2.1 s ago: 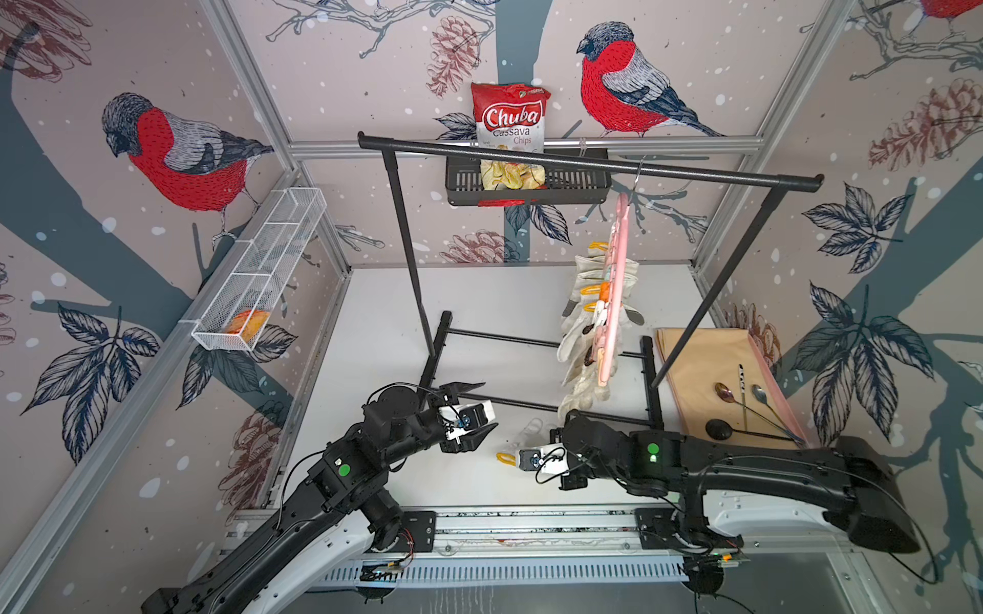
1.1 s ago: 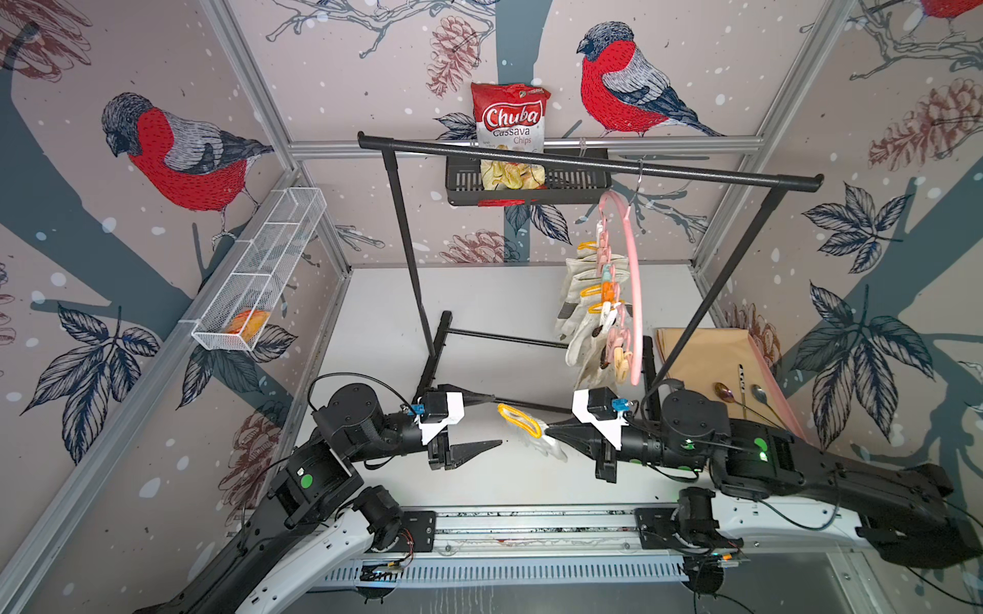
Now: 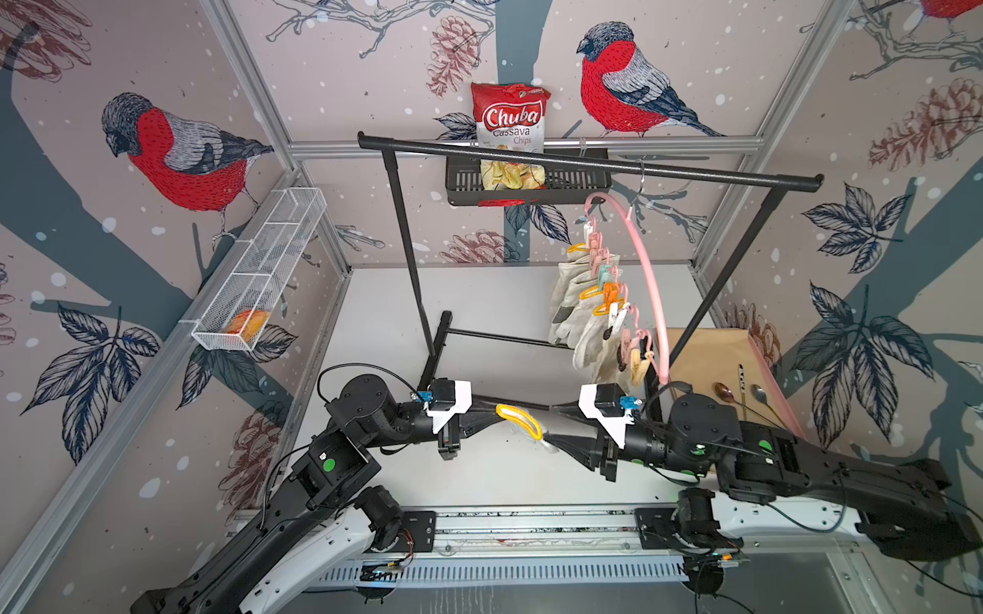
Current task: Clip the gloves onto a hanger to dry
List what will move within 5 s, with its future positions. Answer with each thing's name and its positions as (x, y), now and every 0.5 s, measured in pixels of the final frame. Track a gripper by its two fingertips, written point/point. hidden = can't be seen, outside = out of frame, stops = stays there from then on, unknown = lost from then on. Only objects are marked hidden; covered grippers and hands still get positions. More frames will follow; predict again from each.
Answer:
white glove with yellow cuff: (528, 424) (519, 393) (519, 370) (516, 367) (516, 367) (518, 365) (519, 362) (519, 350) (513, 335) (510, 337) (507, 340)
pink clip hanger with gloves: (620, 292) (624, 292) (631, 290) (632, 286) (631, 286) (630, 287) (628, 289) (622, 292) (612, 297) (602, 298) (598, 293)
robot's left gripper: (511, 411)/(512, 413) (502, 378)/(503, 379) (500, 353)/(501, 355) (497, 353)/(497, 354) (498, 350)/(499, 351) (500, 350)/(500, 351) (502, 349)/(503, 350) (499, 329)/(500, 330) stops
robot's right gripper: (545, 436)/(551, 410) (576, 433)/(582, 421) (614, 421)/(622, 420) (614, 440)/(621, 439) (579, 387)/(585, 382) (685, 294)/(689, 292) (748, 289)/(753, 289) (701, 340)/(702, 339) (693, 347)/(696, 345) (710, 326)/(716, 325) (671, 333)/(674, 332)

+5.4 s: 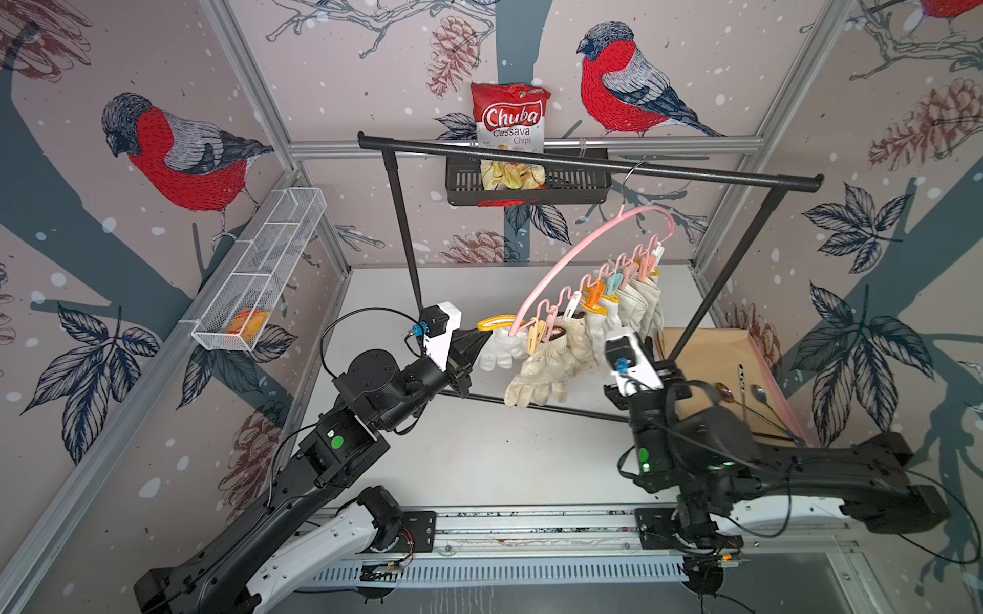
white glove with yellow cuff: (504, 342) (507, 343) (510, 344) (516, 345) (520, 348) (524, 350) stops
robot's left gripper: (489, 328)/(490, 329) (483, 332)/(484, 332) (492, 329)/(493, 330) (501, 328)/(502, 329) (510, 333)/(510, 333) stops
robot's right gripper: (632, 336)/(634, 335) (571, 342)/(583, 335) (628, 365)/(642, 354) (556, 384)/(580, 357) (577, 371)/(597, 346) (576, 358)/(592, 337) (580, 354)/(593, 336) (588, 361)/(601, 341) (600, 368)/(616, 345) (596, 372)/(612, 351) (588, 368)/(602, 347)

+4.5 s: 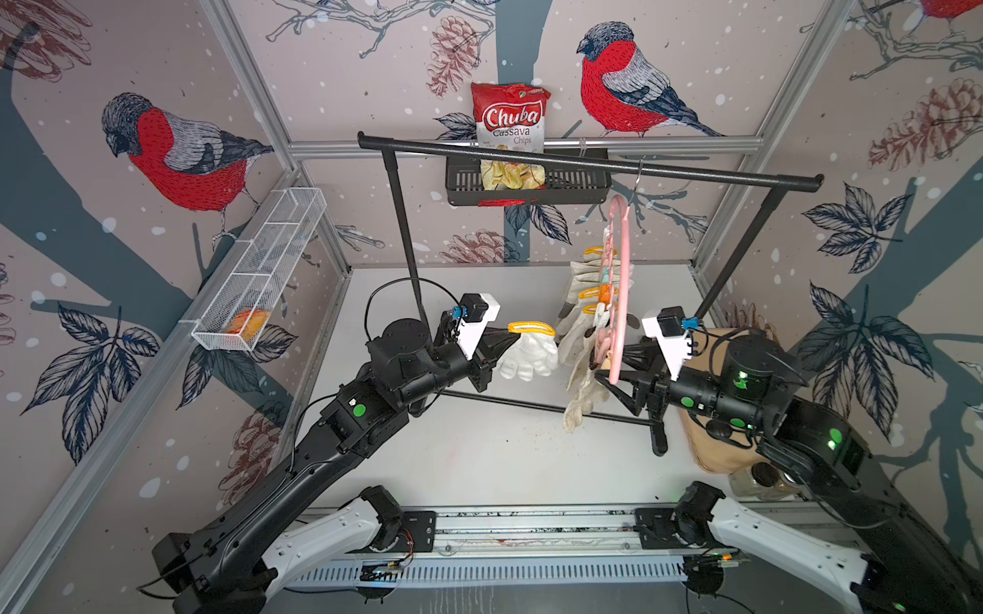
pink clip hanger with gloves: (611, 298) (607, 298) (605, 298) (603, 298) (600, 294) stops
robot's right gripper: (596, 372)/(612, 351) (588, 368)/(602, 347) (582, 366)/(595, 345) (578, 365)/(590, 344) (572, 363)/(582, 344) (560, 358)/(570, 340) (551, 359)/(562, 340) (554, 355)/(567, 337) (549, 357)/(563, 340) (544, 354)/(557, 339) (559, 349)/(574, 335)

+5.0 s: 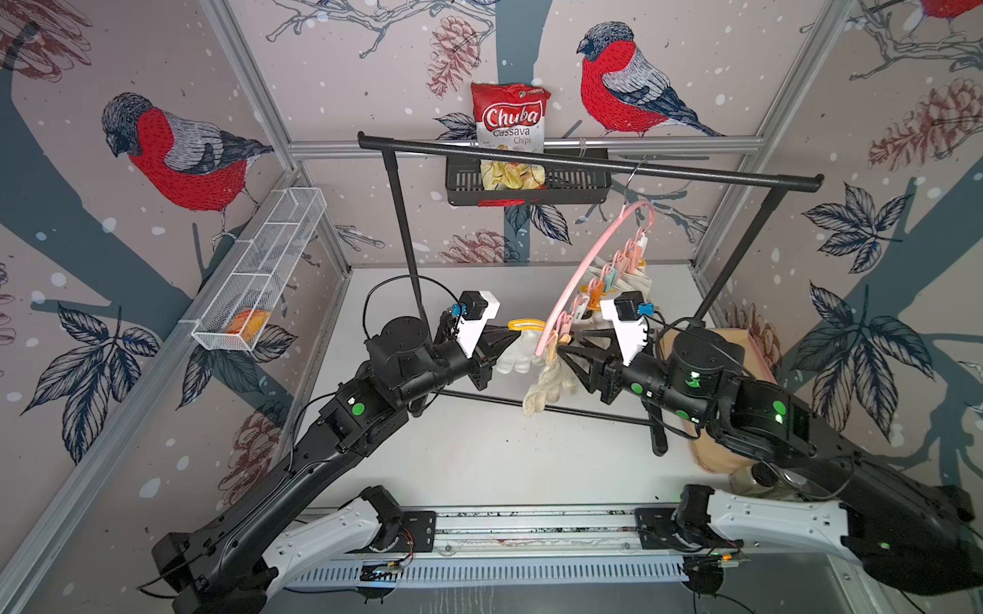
white glove with yellow cuff: (524, 348) (528, 348) (528, 348) (527, 347) (525, 348) (524, 347) (526, 347) (527, 347) (526, 348) (527, 367) (540, 416)
robot's left gripper: (518, 330)/(519, 331) (520, 330)/(521, 331) (520, 330)/(520, 331) (519, 329)/(520, 330) (520, 329)/(521, 330) (520, 329)/(520, 330) (520, 329)/(521, 330) (520, 328)/(521, 329) (519, 329)/(520, 330) (523, 358)/(524, 359) (535, 395)/(535, 396)

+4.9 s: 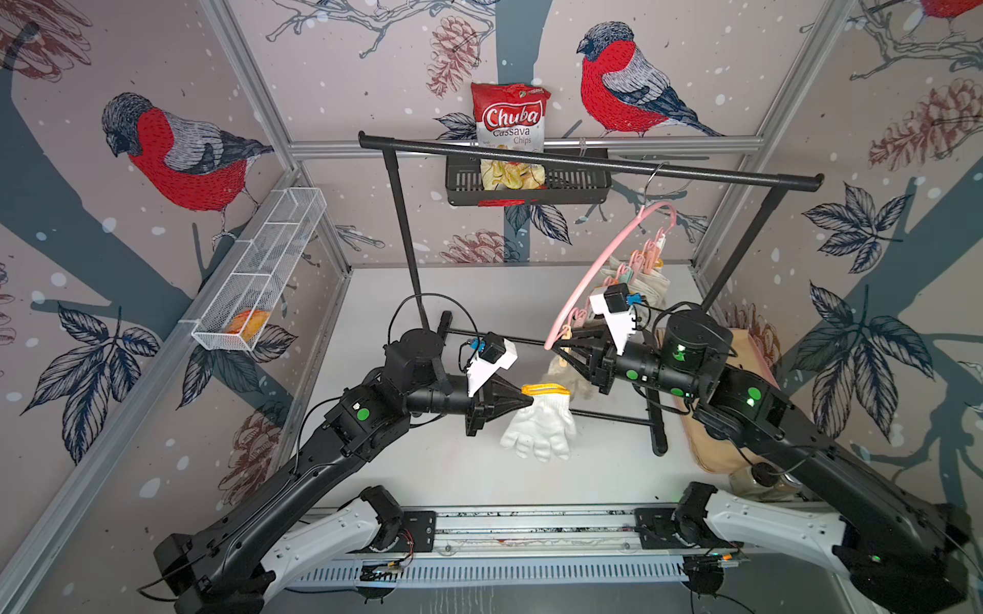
white glove with yellow cuff: (539, 421) (546, 399) (550, 388) (550, 390) (547, 387) stops
robot's left gripper: (531, 399)/(532, 400) (541, 379)/(542, 380) (544, 370)/(545, 371) (543, 375)/(544, 376) (546, 370)/(547, 371) stops

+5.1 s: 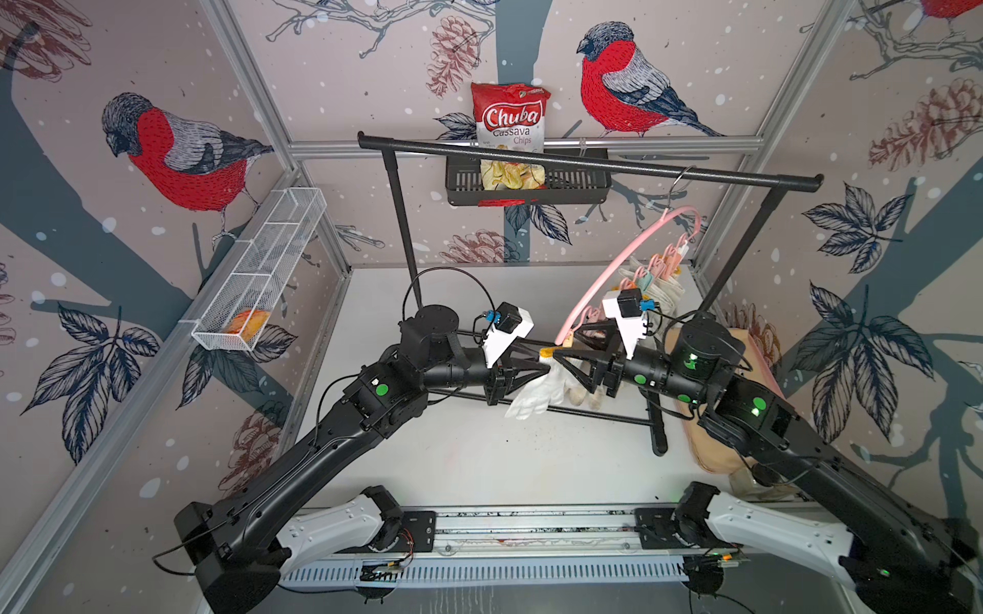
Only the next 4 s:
white glove with yellow cuff: (539, 384) (573, 384) (572, 388) (571, 389) (571, 390) (572, 391) (588, 389) (572, 385) (591, 393)
robot's left gripper: (544, 359)/(549, 369) (494, 321)/(522, 349) (460, 317)/(494, 335) (434, 324)/(468, 330) (380, 355)/(416, 350) (364, 373)/(397, 365) (364, 367)/(395, 359) (370, 350)/(400, 342) (366, 348)/(403, 338)
robot's right gripper: (555, 352)/(570, 329) (598, 364)/(614, 339) (645, 349)/(674, 350) (643, 380)/(670, 391) (661, 362)/(687, 373) (651, 365)/(678, 369) (650, 342)/(676, 345) (647, 348)/(675, 350) (650, 339)/(688, 345)

